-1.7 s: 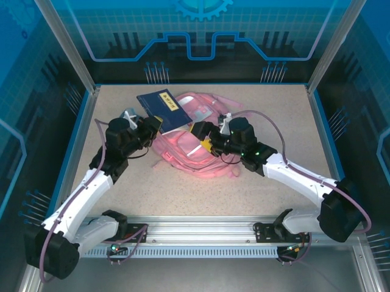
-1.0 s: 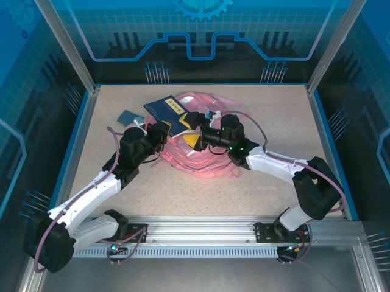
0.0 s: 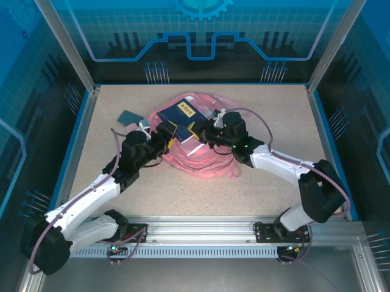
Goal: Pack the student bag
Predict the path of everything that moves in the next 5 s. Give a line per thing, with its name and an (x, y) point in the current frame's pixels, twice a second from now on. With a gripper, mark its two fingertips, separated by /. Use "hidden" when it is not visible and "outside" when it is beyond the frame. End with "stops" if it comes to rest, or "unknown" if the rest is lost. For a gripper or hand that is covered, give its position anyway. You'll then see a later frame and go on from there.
dark blue book with yellow label: (183, 120) (224, 118) (258, 117) (263, 123) (262, 125) (263, 128) (253, 142) (232, 140) hidden hidden hidden
robot's left gripper: (173, 136)/(176, 126) (168, 142)/(184, 134) (198, 142)/(218, 149) (203, 148)/(216, 156) (203, 150)/(209, 155) (201, 138)/(202, 139) (203, 124)/(204, 124) (204, 123)/(205, 123) (203, 124)/(203, 125) stops
robot's right gripper: (189, 128)/(190, 129) (233, 119)/(234, 119) (262, 128)/(264, 128) (265, 132)/(267, 133) (265, 134)/(266, 135) (266, 136)/(268, 138) (259, 149)/(261, 150) (233, 151)/(234, 152) (222, 145)/(223, 146) (208, 137)/(210, 139) (204, 132)/(208, 137)

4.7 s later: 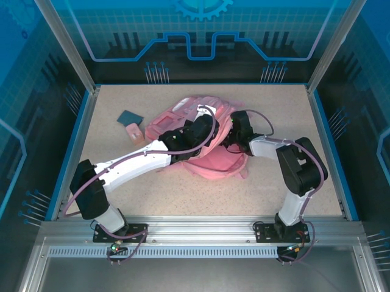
pink backpack: (197, 136) (197, 136) (196, 136) (196, 137) (196, 138) (196, 138) (196, 138) (196, 138) (196, 138) (204, 133) (215, 127)
robot's left gripper: (202, 123)/(202, 124) (201, 124)/(202, 125) (201, 126)/(202, 126) (201, 128)/(202, 128) (191, 136)/(202, 138) (164, 161)/(177, 153) (171, 161)/(177, 155) (172, 163)/(177, 157) (181, 166)/(184, 162) (199, 154)/(199, 153) (214, 143)/(214, 142)
robot's right gripper: (205, 132)/(207, 135) (207, 138)/(211, 143) (207, 139)/(208, 140) (222, 143)/(229, 149) (244, 150)/(260, 158) (226, 130)/(242, 134) (214, 138)/(230, 140) (210, 146)/(226, 148) (210, 148)/(226, 150) (216, 151)/(232, 151) (215, 172)/(225, 170)

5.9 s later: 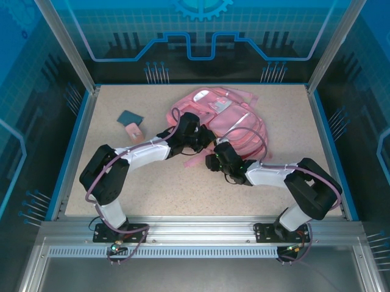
pink backpack: (218, 125) (224, 123) (225, 122) (225, 122) (225, 122) (226, 121) (227, 120) (226, 122) (221, 123) (214, 123) (207, 123)
robot's left gripper: (215, 139)/(215, 139) (200, 143)/(206, 137) (198, 142)/(204, 136) (202, 142)/(205, 137) (204, 137)/(204, 137) (206, 133)/(206, 133) (206, 133)/(206, 133) (204, 133)/(204, 133) (199, 135)/(199, 135) (179, 144)/(186, 137) (177, 160)/(183, 151)
robot's right gripper: (209, 158)/(215, 157) (218, 158)/(224, 158) (221, 156)/(227, 156) (222, 156)/(228, 156) (220, 159)/(227, 158) (216, 159)/(225, 159) (220, 154)/(224, 154) (223, 154)/(224, 154) (241, 164)/(241, 164) (212, 165)/(212, 165) (192, 161)/(192, 161)

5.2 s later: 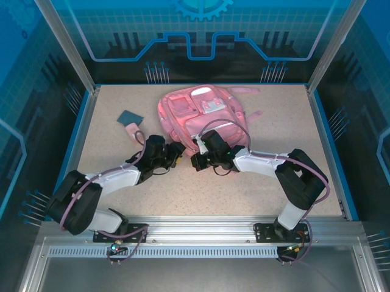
pink backpack: (204, 123) (205, 123) (200, 125) (189, 128) (182, 130) (179, 130) stops
robot's left gripper: (181, 155)/(185, 148) (188, 151)/(188, 149) (182, 152)/(183, 151) (172, 154)/(172, 154) (156, 154)/(162, 149) (145, 161)/(154, 151) (153, 171)/(160, 161) (160, 163)/(166, 155) (162, 165)/(168, 157) (159, 168)/(165, 160) (163, 163)/(163, 163)
robot's right gripper: (192, 162)/(192, 161) (193, 161)/(193, 161) (216, 160)/(216, 160) (228, 156)/(228, 156) (210, 164)/(210, 164) (179, 172)/(179, 172) (172, 170)/(173, 170) (173, 170)/(173, 170) (174, 171)/(174, 170) (174, 171)/(174, 171) (185, 171)/(186, 171)

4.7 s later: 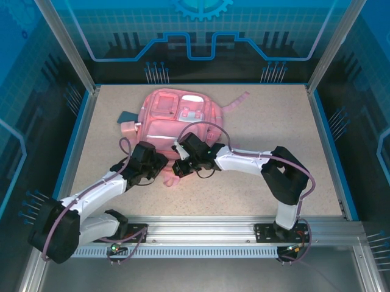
pink backpack: (179, 130) (178, 131) (177, 132) (173, 136) (173, 137) (181, 138) (183, 139) (183, 140) (183, 142) stops
robot's left gripper: (161, 166)/(165, 161) (163, 162)/(163, 162) (160, 163)/(160, 163) (152, 167)/(152, 167) (154, 168)/(157, 166) (160, 160)/(175, 154) (185, 146)/(201, 149) (190, 148)/(204, 154) (196, 150)/(197, 151) (192, 150)/(193, 150) (192, 149)/(193, 150)
robot's right gripper: (175, 171)/(175, 171) (196, 166)/(196, 166) (206, 157)/(206, 157) (216, 149)/(216, 149) (217, 146)/(217, 146) (228, 136)/(241, 136) (239, 131)/(258, 134) (241, 131)/(259, 136) (237, 132)/(253, 136) (213, 134)/(225, 134) (207, 137)/(216, 137)

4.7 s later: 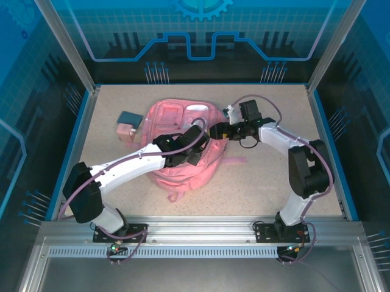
pink backpack: (183, 144) (183, 144) (183, 144) (183, 144) (183, 144) (183, 144) (183, 144) (183, 144) (185, 144) (189, 144) (191, 144)
robot's left gripper: (192, 149)/(193, 150) (192, 149)/(193, 150) (193, 150)/(193, 150) (192, 151)/(193, 151) (193, 150)/(194, 150) (193, 150)/(194, 151) (193, 151)/(194, 151) (193, 151)/(194, 151) (195, 153)/(195, 153) (196, 139)/(209, 141) (196, 148)/(206, 153)
robot's right gripper: (209, 134)/(220, 135) (207, 137)/(216, 137) (206, 136)/(218, 137) (208, 137)/(215, 138) (207, 143)/(212, 143) (211, 140)/(220, 139) (210, 142)/(214, 141) (212, 141)/(213, 141) (209, 158)/(209, 158) (220, 148)/(221, 148) (225, 139)/(225, 139)

